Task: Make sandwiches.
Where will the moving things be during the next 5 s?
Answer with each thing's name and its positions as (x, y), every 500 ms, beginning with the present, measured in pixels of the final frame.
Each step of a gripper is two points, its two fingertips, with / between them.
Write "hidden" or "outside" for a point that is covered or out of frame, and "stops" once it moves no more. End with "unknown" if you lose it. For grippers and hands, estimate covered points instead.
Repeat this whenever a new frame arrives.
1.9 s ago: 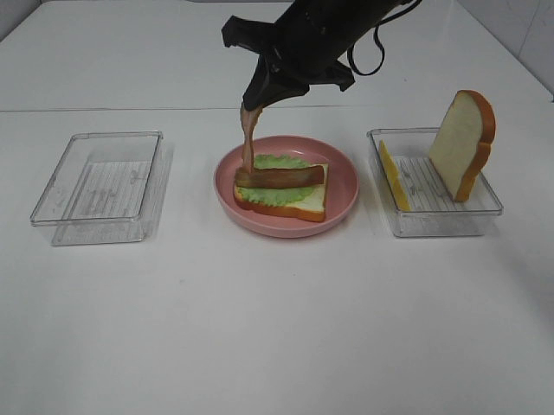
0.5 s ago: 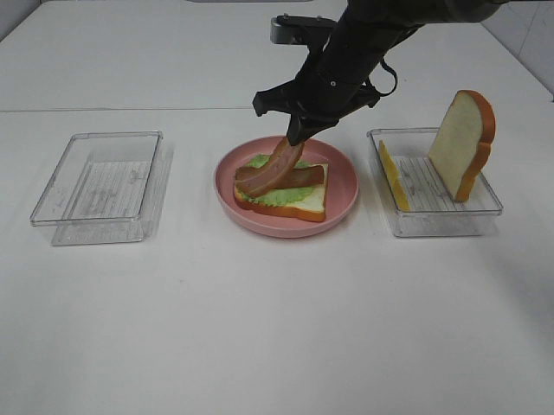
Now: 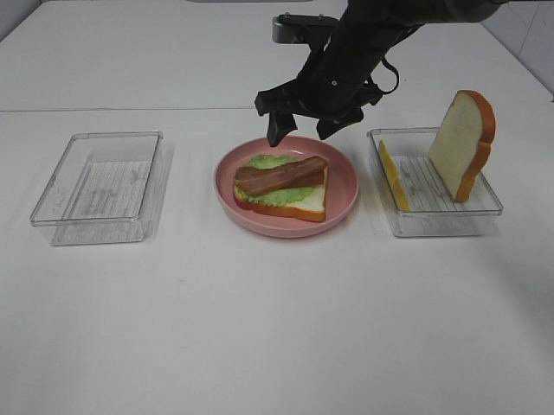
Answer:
yellow cheese slice: (394, 175) (394, 175) (394, 175) (394, 175) (394, 175) (394, 175) (394, 175) (394, 175) (394, 175) (395, 176) (391, 155)
black robot gripper: (273, 145)/(322, 138) (265, 121)/(334, 115) (278, 103)/(353, 98) (301, 117)/(381, 109) (332, 124)/(412, 121) (343, 137)/(416, 138) (351, 158)/(416, 161) (359, 166)/(406, 167) (371, 167)/(397, 167) (380, 169)/(391, 167) (385, 151)/(390, 150)

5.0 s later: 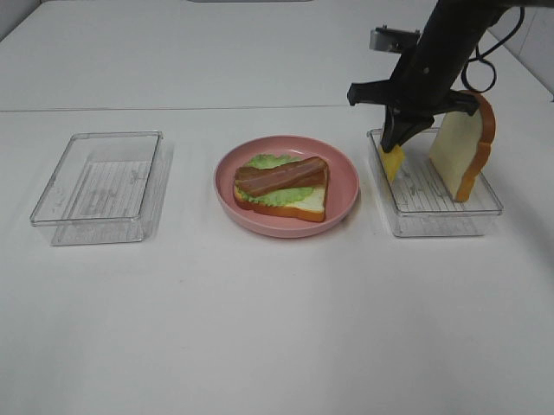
yellow cheese slice: (391, 155) (341, 80) (244, 119) (250, 158) (271, 172) (278, 176) stops
black robot gripper: (385, 151)/(390, 150) (338, 70)/(341, 67) (241, 112)/(245, 110) (253, 150)/(256, 149) (284, 168)/(288, 165) (282, 150)/(311, 151) (320, 88)/(392, 95) (410, 63)/(488, 71) (438, 116)/(512, 123) (442, 136)/(496, 139) (465, 126)/(486, 123)

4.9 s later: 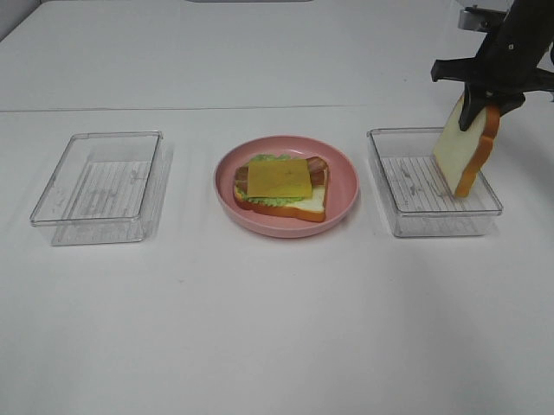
white bread slice: (467, 141) (474, 124) (422, 30) (360, 74) (299, 118) (267, 144) (271, 155) (279, 164) (283, 169) stops
black robot gripper: (463, 130)/(485, 127) (471, 112)/(492, 109) (429, 1)/(449, 4) (366, 51)/(386, 58) (304, 101)/(322, 111) (270, 131)/(288, 143) (274, 142)/(292, 154) (270, 147)/(313, 172) (304, 135)/(358, 153) (378, 123)/(441, 132) (453, 116)/(525, 119)

